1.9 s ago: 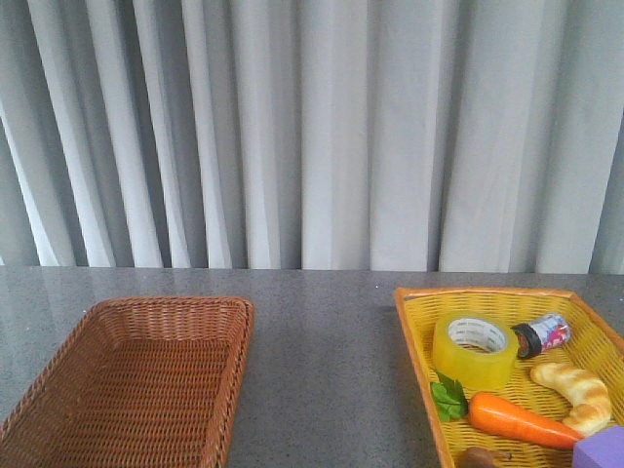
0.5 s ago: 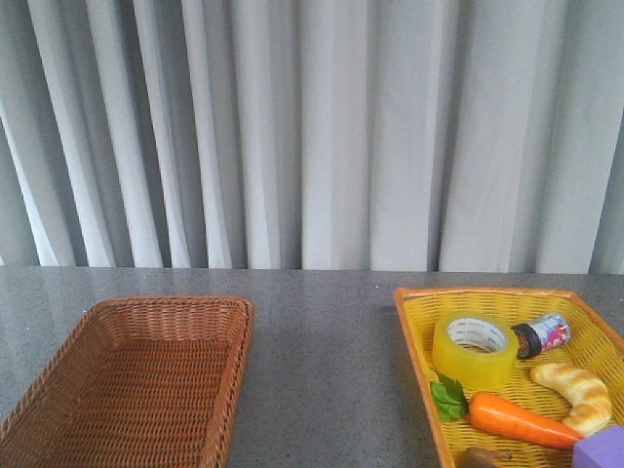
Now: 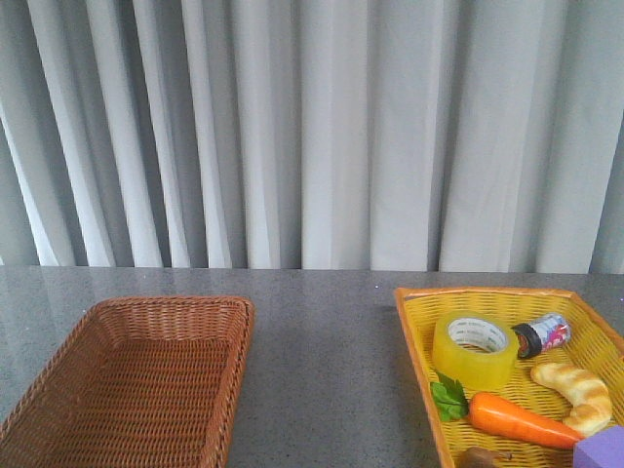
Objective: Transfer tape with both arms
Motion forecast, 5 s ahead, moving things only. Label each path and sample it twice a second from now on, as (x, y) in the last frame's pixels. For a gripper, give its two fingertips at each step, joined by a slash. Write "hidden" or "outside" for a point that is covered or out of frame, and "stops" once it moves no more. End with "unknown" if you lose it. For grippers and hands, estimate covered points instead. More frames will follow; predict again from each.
yellow tape roll: (475, 350) (475, 350) (475, 350) (475, 350) (475, 350) (475, 350) (475, 350) (474, 351) (473, 354) (473, 325) (391, 344)
robot's left gripper: outside outside outside outside outside (36, 464)/outside outside stops
robot's right gripper: outside outside outside outside outside outside (539, 349)/(593, 349) (500, 347)/(536, 352) (495, 353)/(513, 357) (503, 334)/(518, 336) (397, 295)/(410, 292)

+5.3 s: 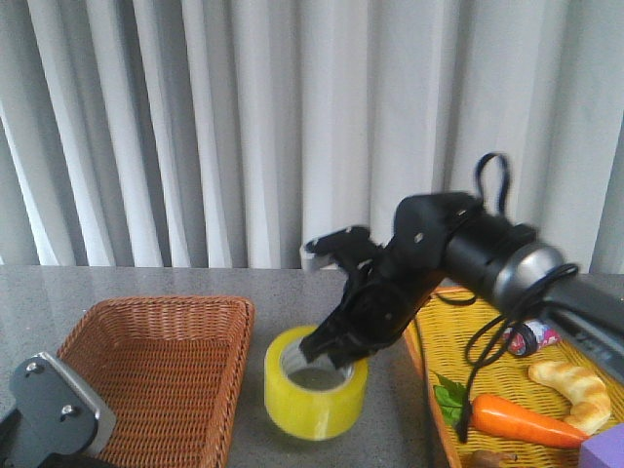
yellow tape roll: (316, 383) (320, 404) (324, 425) (324, 425) (324, 425) (324, 425) (324, 425) (324, 425) (321, 427) (309, 382) (181, 332)
robot's left gripper: outside outside outside outside outside (161, 449)/outside (307, 404)/(343, 451) (346, 421)/(376, 461) (346, 449)/(359, 466) (340, 412)/(352, 427) (218, 326)/(230, 336)
robot's right gripper: (339, 353)/(352, 347) (339, 395)/(355, 386) (351, 314)/(387, 296) (466, 382)/(510, 358) outside outside stops

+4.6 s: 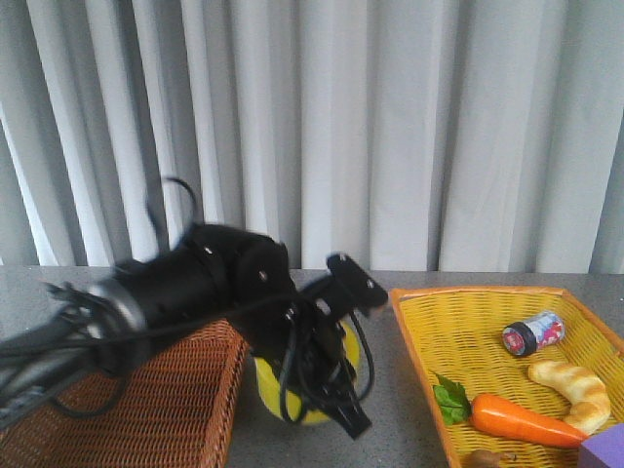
yellow tape roll: (306, 371) (148, 322) (142, 385) (142, 391) stops
robot's left gripper: (333, 388)/(345, 403) (185, 331)/(197, 339) (171, 394)/(183, 402) (158, 376)/(192, 395) (97, 332)/(144, 350) outside outside outside outside outside outside

